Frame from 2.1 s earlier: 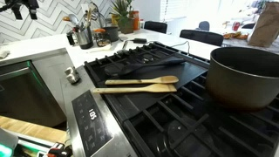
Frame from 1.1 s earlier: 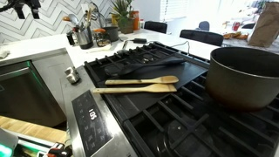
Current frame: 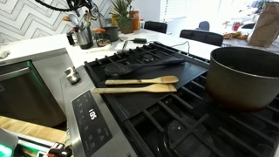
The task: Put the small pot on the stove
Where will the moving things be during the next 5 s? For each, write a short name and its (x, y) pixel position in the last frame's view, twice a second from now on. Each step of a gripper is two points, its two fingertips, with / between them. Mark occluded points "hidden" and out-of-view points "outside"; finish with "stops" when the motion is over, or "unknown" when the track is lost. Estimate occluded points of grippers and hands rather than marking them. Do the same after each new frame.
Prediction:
small gray pot with orange handle: (109, 34) (109, 34) (109, 34) (109, 34) (109, 34) (109, 34) (110, 33) (111, 32) (116, 28) (121, 25) (126, 27)
gripper: (93, 15)/(81, 17) (100, 19)/(89, 20) (101, 20)/(90, 20) (104, 27)/(94, 28) (107, 31)/(97, 32) (106, 32)/(101, 33) (106, 32)/(103, 33) (106, 29)/(103, 30) (109, 28)/(105, 28) (115, 23)/(112, 23) (123, 22)/(120, 22)

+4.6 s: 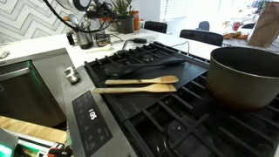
small gray pot with orange handle: (123, 24) (127, 28) (132, 31) (134, 34) (133, 35) (138, 36) (141, 37) (143, 39) (142, 40) stops
gripper: (117, 22)/(113, 22) (126, 23)/(123, 23) (129, 26)/(128, 25) (118, 30)/(117, 30) (117, 30)/(117, 29) (121, 31)/(121, 30) (123, 33)/(123, 32) (126, 34)/(126, 33) (126, 37)/(126, 36) (122, 25)/(121, 23) (103, 23)/(98, 19)

